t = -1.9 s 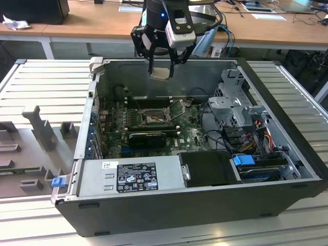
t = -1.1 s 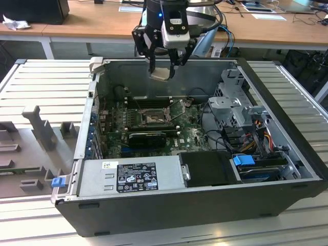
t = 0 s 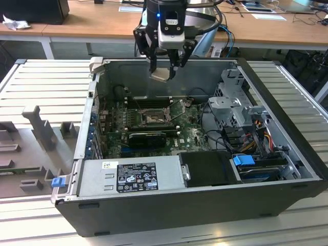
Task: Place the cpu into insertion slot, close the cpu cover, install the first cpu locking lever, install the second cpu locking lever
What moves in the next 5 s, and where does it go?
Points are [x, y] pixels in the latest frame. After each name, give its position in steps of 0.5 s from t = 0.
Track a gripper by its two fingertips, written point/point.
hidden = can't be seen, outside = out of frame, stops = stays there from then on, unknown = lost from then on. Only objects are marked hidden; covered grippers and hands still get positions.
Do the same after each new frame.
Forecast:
gripper: [170, 78]/[155, 72] [171, 78]/[155, 72] [171, 79]/[156, 72] [171, 79]/[157, 72] [171, 80]/[157, 73] [171, 81]/[158, 73] [171, 81]/[158, 73] [171, 82]/[158, 74] [170, 84]/[158, 75] stops

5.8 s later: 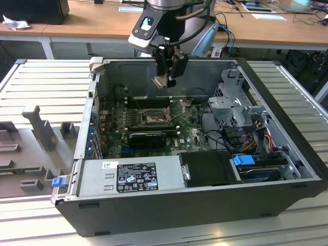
silver CPU chip: [163, 81] [163, 82] [162, 82] [162, 83] [162, 84] [163, 86] [162, 90] [162, 93] [162, 97] [162, 101] [161, 104]
gripper: [170, 87]/[162, 77] [169, 88]/[161, 78] [168, 88]/[160, 78] [168, 89]/[161, 79] [167, 90]/[162, 79] [166, 92]/[163, 81] [165, 96]/[162, 85] [164, 99]/[162, 89] [164, 103]/[162, 92] [164, 106]/[162, 96] [163, 110]/[161, 99]

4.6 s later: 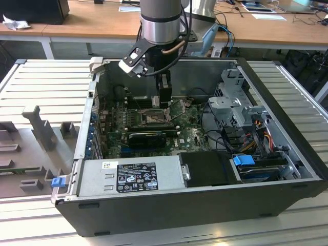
silver CPU chip: [161, 101] [160, 104] [159, 107] [158, 111] [157, 112] [157, 113] [156, 114] stops
gripper: [163, 107]/[162, 97] [163, 110]/[161, 100] [160, 114]/[159, 104] [160, 117]/[158, 107] [159, 119]/[158, 108] [158, 120]/[157, 109] [157, 121]/[156, 111] stops

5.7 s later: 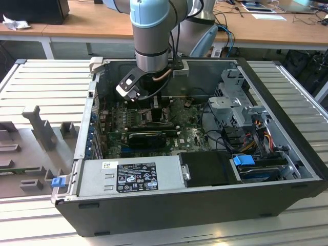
gripper: [156, 123]/[155, 112] [156, 123]/[155, 112] [156, 123]/[155, 111] [156, 121]/[155, 111] [156, 118]/[156, 113] [156, 115]/[156, 115] [156, 114]/[156, 114] [156, 114]/[156, 114] stops

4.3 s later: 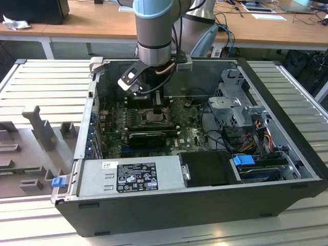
gripper: [157, 114]/[157, 113] [158, 113]/[158, 113] [158, 110]/[158, 110] [161, 109]/[161, 109] [162, 104]/[162, 104] [162, 101]/[162, 101] [164, 100]/[164, 100] [169, 100]/[169, 99] [172, 99]/[172, 99] [178, 99]/[178, 99] [183, 99]/[183, 99]

